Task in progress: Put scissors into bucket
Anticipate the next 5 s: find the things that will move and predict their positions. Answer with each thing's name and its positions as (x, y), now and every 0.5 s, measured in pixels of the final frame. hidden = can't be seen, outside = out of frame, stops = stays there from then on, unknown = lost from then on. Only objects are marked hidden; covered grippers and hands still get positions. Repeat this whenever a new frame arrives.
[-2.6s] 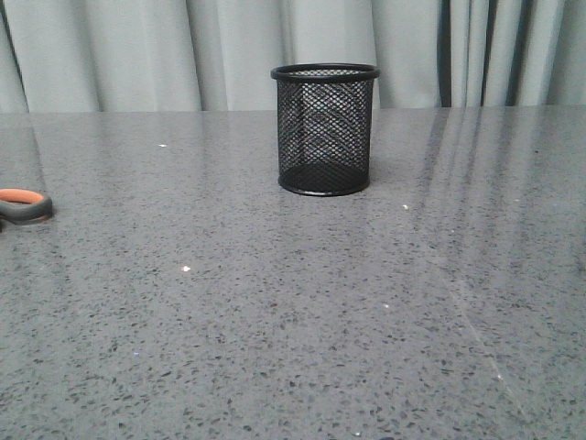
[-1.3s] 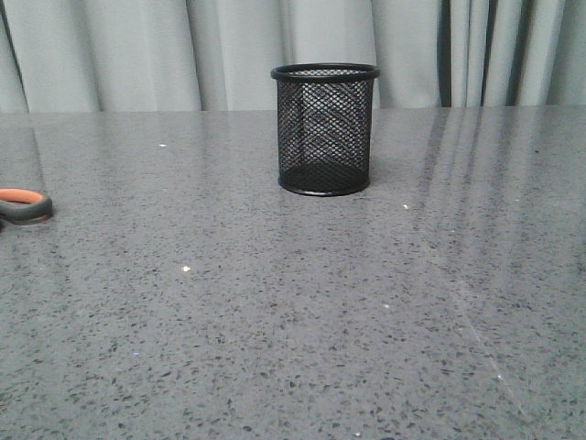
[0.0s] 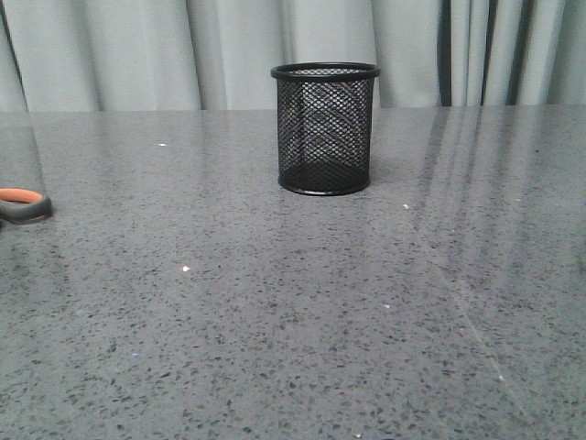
grey and orange scissors: (20, 205) (20, 205) (20, 205) (20, 205) (20, 205) (20, 205) (22, 205) (25, 205) (36, 156) (50, 80) hidden

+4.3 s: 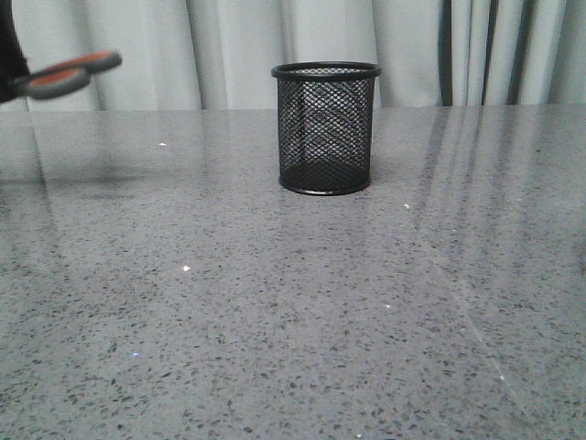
grey and orange scissors: (50, 80) hidden hidden hidden hidden hidden hidden hidden hidden (327, 2) (332, 18)

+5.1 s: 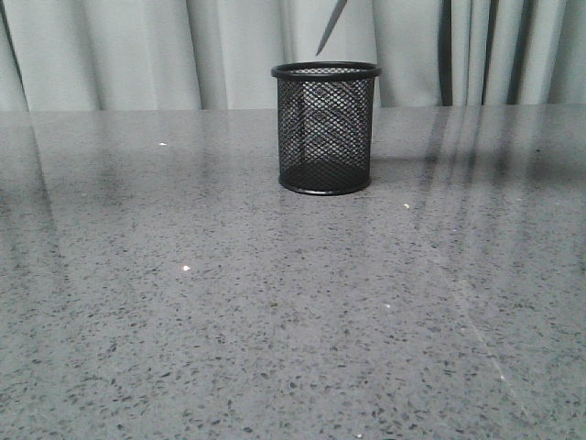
grey and orange scissors: (333, 22) (331, 34) (335, 44) (342, 54) (351, 61) (358, 66) stops

